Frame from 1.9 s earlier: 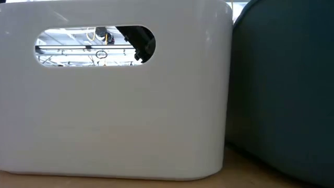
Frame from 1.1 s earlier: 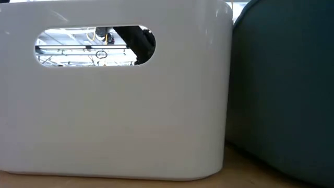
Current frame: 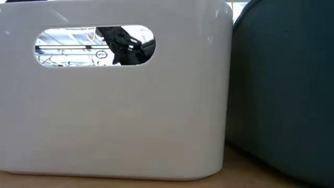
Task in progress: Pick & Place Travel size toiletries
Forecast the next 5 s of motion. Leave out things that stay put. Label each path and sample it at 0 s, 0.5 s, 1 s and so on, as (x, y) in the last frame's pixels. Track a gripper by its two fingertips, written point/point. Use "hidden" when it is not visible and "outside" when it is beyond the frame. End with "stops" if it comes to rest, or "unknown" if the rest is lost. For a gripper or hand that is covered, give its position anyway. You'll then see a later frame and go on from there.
black robot gripper: (151, 128)/(138, 131) (141, 133)/(136, 134) (152, 125)/(147, 127) (211, 73)/(209, 77) (234, 40)/(233, 44) (250, 43)/(249, 48) (252, 44)/(251, 53) (259, 45)/(256, 59) (247, 62)/(241, 75) (204, 87)/(194, 99) (196, 94)/(185, 104)

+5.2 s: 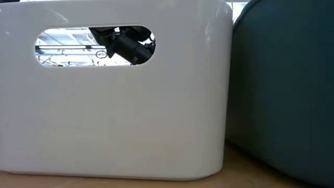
black robot gripper: (196, 94)/(185, 104) (170, 115)/(161, 121) (163, 122)/(156, 125) (186, 107)/(181, 110) (209, 92)/(205, 96) (224, 45)/(223, 50) (227, 33)/(226, 38) (227, 31)/(226, 38) (226, 28)/(224, 41) (213, 31)/(210, 44) (199, 44)/(194, 56)

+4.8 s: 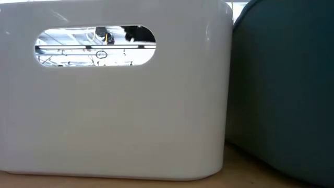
black robot gripper: (201, 39)/(197, 51) (196, 52)/(190, 64) (187, 48)/(182, 58) (154, 40)/(148, 48) outside (82, 33)/(92, 46) (86, 39)/(92, 47) (90, 46)/(91, 49) stops

